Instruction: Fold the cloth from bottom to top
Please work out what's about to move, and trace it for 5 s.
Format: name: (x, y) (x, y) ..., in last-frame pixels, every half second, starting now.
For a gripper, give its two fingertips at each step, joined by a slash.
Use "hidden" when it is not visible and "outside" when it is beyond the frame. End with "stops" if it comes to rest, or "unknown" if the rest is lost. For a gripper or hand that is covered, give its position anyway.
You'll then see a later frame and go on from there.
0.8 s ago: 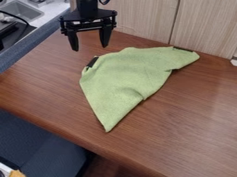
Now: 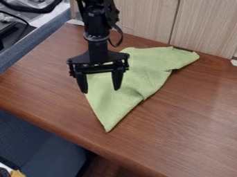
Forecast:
green cloth: (128, 77) (128, 77) (129, 76) (133, 74) (139, 70) (146, 66) (151, 64) (153, 64) (151, 64) (149, 64) (147, 64)
black robot gripper: (85, 93)/(117, 90) (95, 107)/(119, 105) (105, 121)/(122, 120) (115, 113)/(128, 113) (125, 92)/(136, 92) (135, 71)/(144, 70) (148, 62)/(155, 62) (153, 67)/(159, 67) (150, 70)/(158, 70) (139, 67)/(157, 66) (129, 51)/(156, 51)

